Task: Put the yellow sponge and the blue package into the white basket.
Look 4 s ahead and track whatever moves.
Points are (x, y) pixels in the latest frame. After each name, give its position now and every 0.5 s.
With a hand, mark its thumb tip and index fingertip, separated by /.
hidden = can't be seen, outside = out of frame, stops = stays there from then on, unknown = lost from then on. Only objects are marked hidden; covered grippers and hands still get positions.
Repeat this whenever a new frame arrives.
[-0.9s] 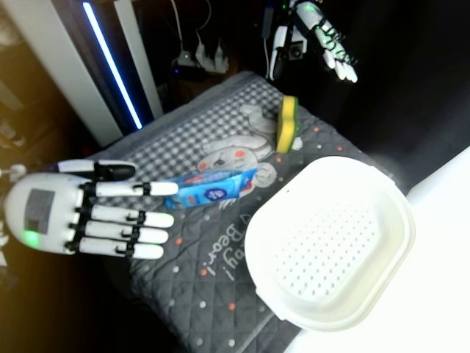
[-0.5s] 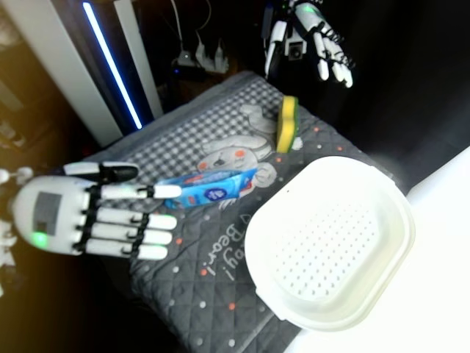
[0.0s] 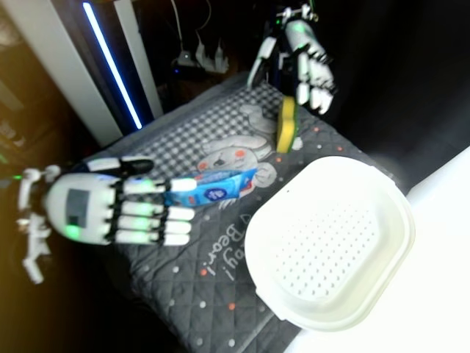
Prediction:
yellow and green sponge: (287, 124) (287, 124) (281, 125) (284, 126) (308, 125) (327, 158) (327, 201) (324, 215) (324, 215)
blue package: (209, 188) (209, 188) (206, 190) (210, 189) (245, 184) (276, 213) (303, 252) (314, 265) (314, 265)
left robot hand: (153, 165)/(196, 184) (184, 159)/(231, 171) (193, 173)/(234, 183) (206, 178)/(244, 185) (245, 167)/(287, 174) (286, 196)/(323, 203) (270, 188)/(313, 198) (184, 150)/(241, 153) (120, 149)/(139, 163)
right robot hand: (250, 88)/(302, 103) (249, 102)/(296, 125) (263, 112)/(283, 132) (275, 115)/(281, 134) (297, 107)/(305, 129) (311, 148)/(328, 165) (294, 151)/(351, 170) (254, 94)/(308, 97) (247, 52)/(327, 53)

